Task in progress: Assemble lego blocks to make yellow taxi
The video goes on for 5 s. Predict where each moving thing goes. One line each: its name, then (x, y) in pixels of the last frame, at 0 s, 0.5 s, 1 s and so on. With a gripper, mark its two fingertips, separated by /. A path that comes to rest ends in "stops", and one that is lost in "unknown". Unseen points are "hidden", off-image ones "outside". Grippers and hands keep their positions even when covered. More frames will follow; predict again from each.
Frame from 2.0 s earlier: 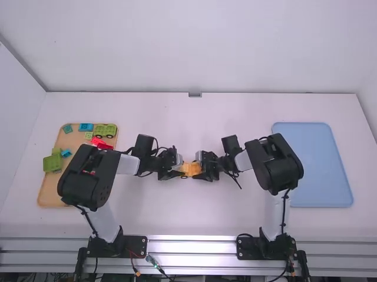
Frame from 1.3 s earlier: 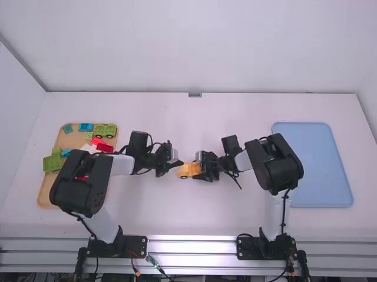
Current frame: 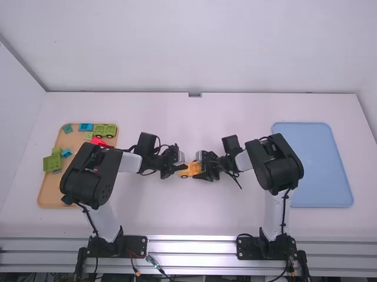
robot's left gripper: (187, 168)/(187, 168) (176, 144)/(178, 153) (151, 121)/(161, 141) (142, 128)/(157, 136) (124, 147)/(141, 140) (91, 147)/(111, 132) (87, 152)/(106, 137) (91, 154)/(104, 141) (92, 156)/(105, 142) (96, 156)/(103, 147) (95, 157)/(101, 150)
robot's right gripper: (193, 176)/(193, 163) (193, 176)/(193, 163) (193, 180)/(193, 159) (208, 170)/(214, 149) (213, 154)/(222, 133) (211, 148)/(222, 127) stops

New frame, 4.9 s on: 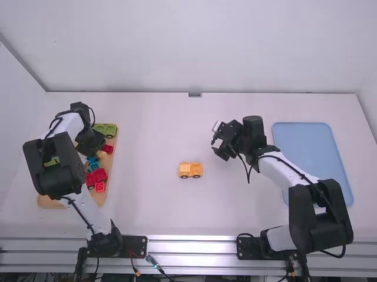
small yellow lego brick: (101, 153) (102, 155) (102, 157) (101, 158) (101, 158) (102, 158) (102, 157) hidden (160, 127) (169, 134) (176, 137)
robot's left gripper: (95, 157)/(100, 150) (96, 158)/(102, 150) (96, 160)/(102, 152) (97, 164)/(104, 154) (97, 161)/(106, 153) (100, 159)/(105, 155) (101, 161)/(104, 158) (101, 134)/(105, 132) (152, 126)/(156, 128) (167, 138)/(170, 141) (176, 138)/(178, 142)
robot's right gripper: (212, 147)/(224, 126) (212, 148)/(224, 127) (212, 148)/(224, 127) (212, 148)/(224, 127) (212, 148)/(224, 127) (212, 148)/(224, 127) (212, 147)/(224, 126) (206, 132)/(223, 115) (206, 120)/(218, 114) (190, 129)/(194, 127) (182, 135)/(186, 134)

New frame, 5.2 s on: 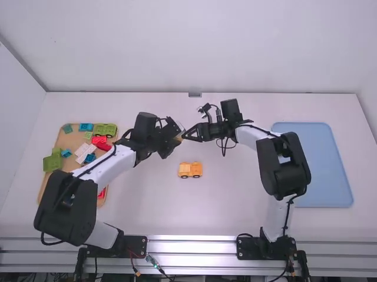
small yellow lego brick: (178, 138) (180, 138) (182, 139) (182, 139) (185, 138) (188, 137) (192, 136) (189, 139) (186, 144) (184, 147) (184, 147)
robot's left gripper: (177, 139)/(179, 142) (179, 138)/(181, 141) (180, 138)/(183, 142) (181, 137)/(184, 141) (181, 137)/(184, 141) (177, 129)/(190, 146) (169, 129)/(180, 144) (175, 136)/(181, 149) (177, 140)/(181, 156) (180, 143)/(183, 156) (181, 145)/(183, 155)
robot's right gripper: (183, 136)/(188, 135) (180, 138)/(187, 137) (181, 137)/(186, 136) (180, 137)/(184, 137) (180, 137)/(183, 136) (181, 137)/(184, 136) (191, 133)/(193, 130) (186, 142)/(186, 138) (188, 145)/(187, 140) (183, 149)/(183, 144) (183, 149)/(183, 144)

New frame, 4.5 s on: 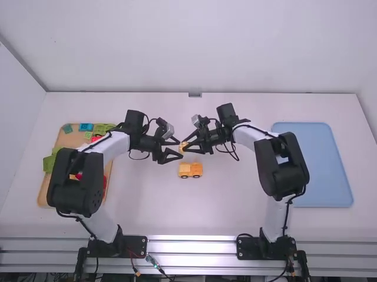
small yellow lego brick: (184, 147) (184, 147) (184, 147) (184, 147) (195, 153) (209, 160) (218, 164) (218, 166) stops
robot's left gripper: (180, 143)/(183, 156) (181, 145)/(183, 155) (183, 148)/(184, 154) (183, 148)/(184, 153) (194, 154)/(195, 160) (206, 155)/(207, 161) (217, 165)/(217, 171) (217, 164)/(217, 171) (215, 161)/(216, 176) (212, 148)/(215, 170) (179, 119)/(190, 139)
robot's right gripper: (183, 149)/(183, 144) (183, 149)/(183, 144) (183, 149)/(183, 144) (184, 152)/(182, 140) (202, 138)/(212, 126) (230, 131)/(253, 124) (246, 137)/(273, 136) (249, 136)/(276, 137) (249, 136)/(276, 137) (248, 137)/(275, 136) (232, 145)/(253, 133)

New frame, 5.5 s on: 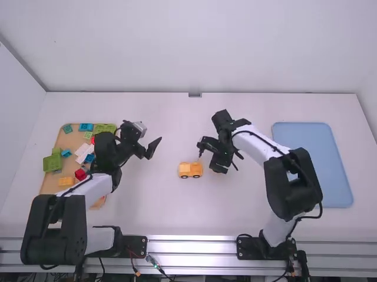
robot's right gripper: (215, 170)/(222, 150) (215, 178)/(218, 163) (214, 175)/(217, 165) (216, 170)/(218, 166) (217, 167)/(223, 168) (214, 165)/(217, 170) (217, 168)/(218, 173) (220, 166)/(220, 172) (221, 158)/(224, 179) (221, 136)/(236, 154) (239, 114)/(264, 109)

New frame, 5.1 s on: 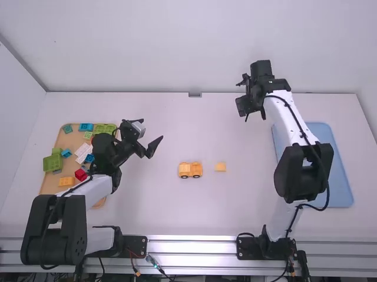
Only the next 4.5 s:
small yellow lego brick: (220, 167) (220, 167) (220, 167) (220, 167) (220, 167) (219, 167) (218, 167) (213, 166) (206, 166) (198, 165)
robot's left gripper: (143, 120)/(162, 136) (153, 126)/(167, 147) (163, 137)/(171, 160) (176, 141)/(180, 164) (185, 148)/(187, 172) (187, 148)/(188, 171) (191, 158)/(191, 180) (191, 159)/(191, 180) (193, 161)/(193, 177) (194, 162)/(193, 174)
robot's right gripper: (242, 109)/(265, 101) (222, 137)/(225, 117) (222, 158)/(218, 136) (216, 171)/(215, 150) (217, 174)/(219, 157) (218, 173)/(220, 163) (217, 171)/(218, 165) (211, 170)/(211, 165) (201, 169)/(200, 163) (196, 170)/(196, 164)

